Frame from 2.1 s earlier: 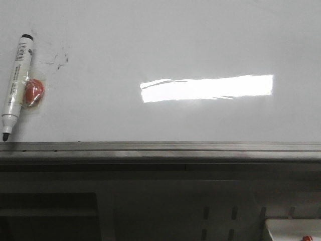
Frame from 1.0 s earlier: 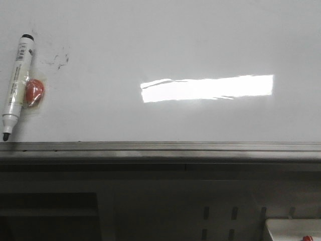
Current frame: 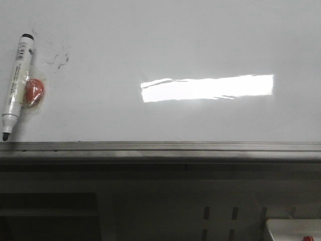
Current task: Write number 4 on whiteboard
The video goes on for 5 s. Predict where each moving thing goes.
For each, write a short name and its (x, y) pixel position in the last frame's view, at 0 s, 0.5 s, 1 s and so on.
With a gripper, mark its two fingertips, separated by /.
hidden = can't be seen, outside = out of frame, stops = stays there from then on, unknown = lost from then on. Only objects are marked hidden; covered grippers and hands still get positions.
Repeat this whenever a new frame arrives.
white marker with taped red magnet: (18, 86) (18, 86) (18, 86) (24, 82) (49, 68) (86, 48) (94, 63) (119, 56) (137, 11) (132, 43) (173, 42)
robot's left gripper: outside outside outside/(19, 71) (27, 114)/(39, 114) (51, 92)/(56, 95) (88, 72)/(90, 82) (91, 79)/(92, 90) (79, 51)/(87, 81) outside/(23, 28) outside/(22, 31) outside/(22, 31)
robot's right gripper: outside outside outside outside (272, 42)/(272, 42) (120, 8)/(163, 12) (120, 35)/(145, 33) (141, 38)/(152, 37) outside (116, 34)/(125, 32) (177, 24)/(185, 22)

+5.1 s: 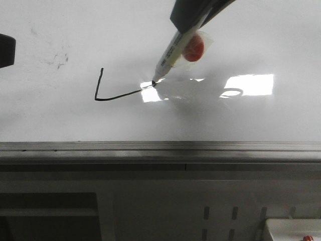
white marker with taped red magnet: (181, 42) (148, 34) (122, 43) (96, 52) (86, 56) (61, 61) (37, 78) (33, 85) stops
robot's left gripper: outside/(22, 31) outside/(22, 31) (2, 14)/(24, 34) (70, 57)/(88, 85) (84, 70)/(87, 77) (76, 69)/(80, 74) (38, 94)/(44, 92) (34, 98)/(53, 90) outside outside outside
robot's right gripper: (178, 21)/(186, 19) (142, 6)/(150, 5) (138, 57)/(146, 55) (73, 32)/(87, 30) (70, 32)/(84, 30) outside outside outside outside outside outside

